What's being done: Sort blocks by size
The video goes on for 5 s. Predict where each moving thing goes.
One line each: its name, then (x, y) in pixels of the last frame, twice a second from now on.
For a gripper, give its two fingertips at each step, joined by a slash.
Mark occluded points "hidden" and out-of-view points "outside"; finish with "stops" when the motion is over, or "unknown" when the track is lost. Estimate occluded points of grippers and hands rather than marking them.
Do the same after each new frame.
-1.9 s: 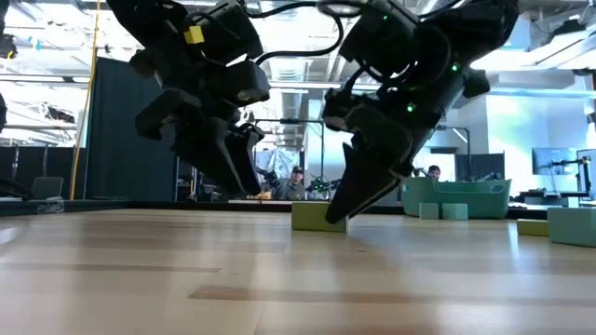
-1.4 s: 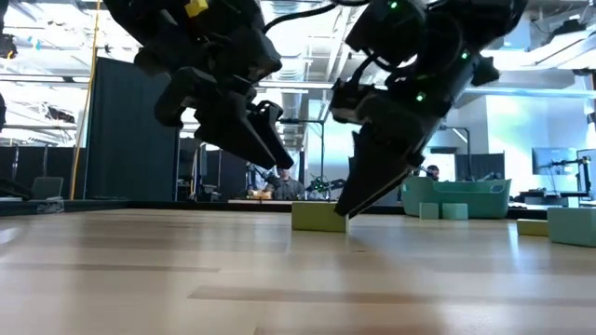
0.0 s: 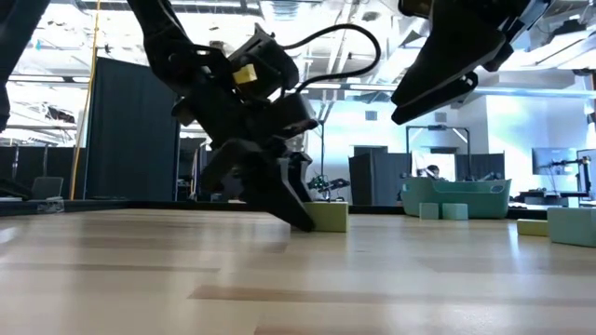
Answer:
thick yellow block: (319, 217) (284, 174) hidden hidden hidden hidden hidden hidden hidden hidden hidden
flat yellow block: (546, 228) (546, 228) (546, 228) (546, 228) (546, 228) (546, 228) (546, 228) (546, 228) (525, 227) (503, 226) (486, 225)
robot's left gripper: (319, 227)/(312, 231) (292, 195)/(289, 196) (99, 80)/(87, 75) outside outside outside (129, 84)/(93, 78) (204, 102)/(186, 102) (247, 145)/(231, 150) (294, 166)/(283, 172) (343, 177)/(337, 183)
robot's right gripper: (394, 103)/(394, 122) (400, 108)/(397, 124) (401, 109)/(397, 124) (401, 110)/(397, 124) (401, 110)/(397, 124) (412, 123)/(407, 134) (481, 140)/(485, 145) outside outside (577, 231)/(575, 224) (552, 221)/(551, 214)

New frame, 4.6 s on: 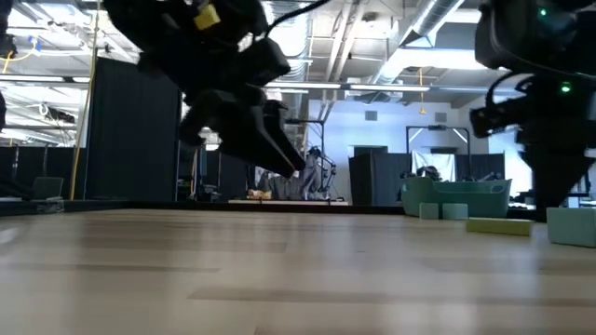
flat yellow block: (499, 226) (486, 225) (432, 222) (386, 221) (358, 220) (358, 220) (333, 204) (245, 151) (171, 107) hidden hidden
robot's left gripper: (304, 168)/(294, 174) (352, 181)/(346, 188) (389, 186)/(387, 194) (372, 192)/(368, 201) (351, 211)/(345, 216) (352, 223)/(349, 227) (336, 220)/(332, 222) (244, 148)/(229, 145) (100, 85)/(72, 76) outside outside
robot's right gripper: (544, 223)/(544, 216) (545, 226)/(546, 220) (477, 224)/(483, 219) (457, 212)/(462, 211) (463, 212)/(468, 212) (460, 209)/(465, 211) (428, 170)/(435, 180) (418, 147)/(421, 160) (417, 149)/(420, 161) (409, 152)/(414, 162) (408, 153)/(412, 162)

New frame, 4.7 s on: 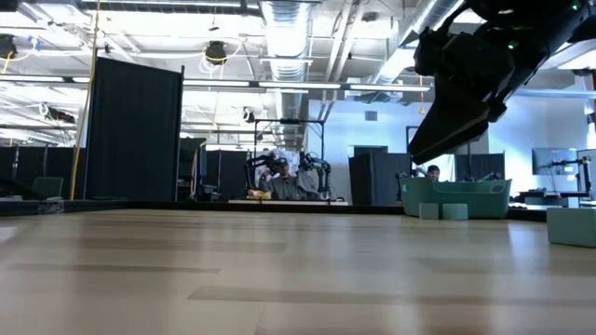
robot's left gripper: outside outside outside (26, 109)/outside (182, 93)/(157, 93) (214, 109)/(193, 107) (218, 111)/(197, 109) (223, 105)/(203, 103) stops
robot's right gripper: (408, 153)/(412, 162) (408, 153)/(412, 162) (410, 155)/(413, 163) (398, 154)/(407, 157) (436, 181)/(453, 176) (464, 189)/(485, 181) (453, 200)/(473, 195) (449, 200)/(468, 195) (452, 214)/(471, 210) (451, 214)/(465, 211) (450, 222)/(463, 221)

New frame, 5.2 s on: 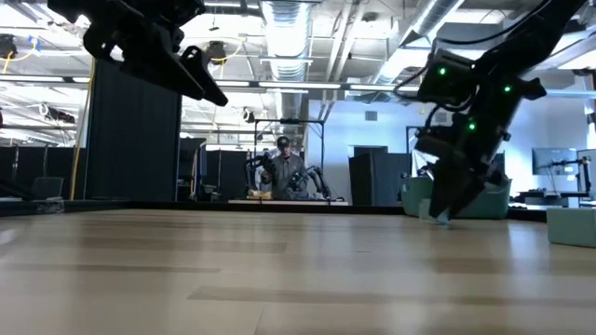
small teal block: (439, 213) (418, 199) (416, 183) (444, 165) (463, 166) (468, 184) hidden hidden hidden hidden hidden
robot's left gripper: (225, 101)/(203, 96) (159, 49)/(72, 9) (240, 81)/(206, 71) (259, 133)/(224, 129) (272, 116)/(238, 113) (268, 121)/(234, 118) (266, 124)/(231, 121) (266, 123)/(231, 120) (267, 123)/(232, 119) (263, 129)/(227, 126) (261, 130)/(226, 128)
robot's right gripper: (431, 217)/(443, 220) (410, 202)/(421, 208) (397, 192)/(406, 198) (412, 149)/(422, 148) (462, 174)/(474, 171) (452, 184)/(469, 180) (428, 169)/(439, 167) (424, 168)/(409, 157) (440, 207)/(415, 195) (445, 211)/(419, 204) (444, 212)/(415, 203)

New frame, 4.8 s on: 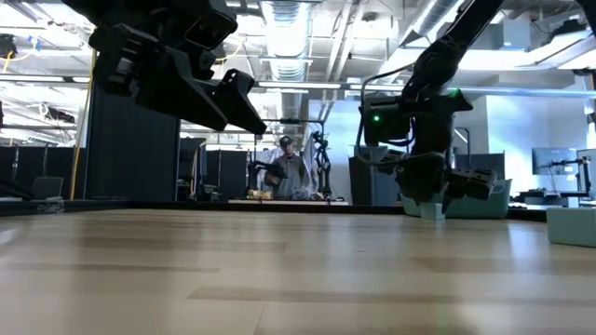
small teal block: (432, 211) (433, 211) (430, 211) (423, 210) (395, 178) (404, 144) (438, 143) (445, 173) hidden hidden hidden
robot's right gripper: (444, 212)/(417, 203) (449, 213)/(420, 205) (443, 218)/(421, 211) (438, 219)/(421, 212) (399, 188)/(386, 178) (408, 145)/(408, 136) (432, 148)/(442, 145) (444, 182)/(454, 178) (437, 184)/(450, 179) (438, 163)/(450, 159) (457, 122)/(465, 121)

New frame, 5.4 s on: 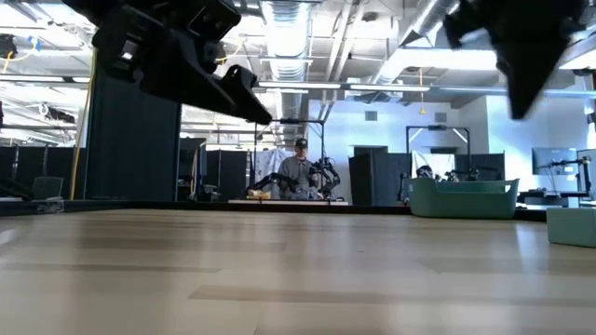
large teal block: (579, 227) (579, 227) (575, 227) (553, 228) (538, 228) stops
red cube: hidden hidden hidden (495, 223) (488, 223) (460, 222) stops
robot's left gripper: (267, 119)/(233, 111) (281, 121)/(248, 109) (336, 174)/(312, 171) (353, 170)/(331, 165) (358, 163)/(338, 157) (359, 161)/(340, 155) (371, 143)/(358, 138) (351, 174)/(334, 174) (327, 172)/(303, 171) (312, 173)/(283, 171) (306, 178)/(276, 177)
robot's right gripper: (521, 121)/(518, 120) outside outside outside/(587, 226) (491, 216)/(489, 213) (502, 211)/(498, 208) (514, 123)/(504, 132) (524, 104)/(514, 116) (465, 201)/(468, 192) (459, 225)/(465, 213) (460, 242)/(465, 233)

